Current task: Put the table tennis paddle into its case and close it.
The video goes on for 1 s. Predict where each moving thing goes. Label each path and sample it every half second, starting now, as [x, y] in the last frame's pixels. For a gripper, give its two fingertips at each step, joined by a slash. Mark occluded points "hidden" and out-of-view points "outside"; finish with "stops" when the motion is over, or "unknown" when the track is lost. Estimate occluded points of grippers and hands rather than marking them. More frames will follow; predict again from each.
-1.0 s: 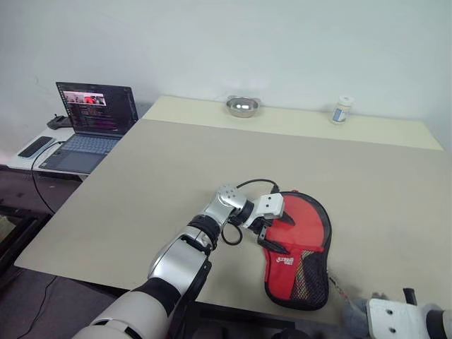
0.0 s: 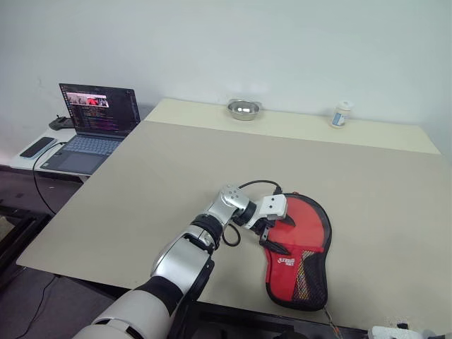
left gripper: [296, 226]/[291, 254] [298, 213]/[293, 243] [269, 197]/[269, 228]
right gripper: [352, 338]/[348, 338] [360, 259]/[348, 280] [378, 203]/[357, 226]

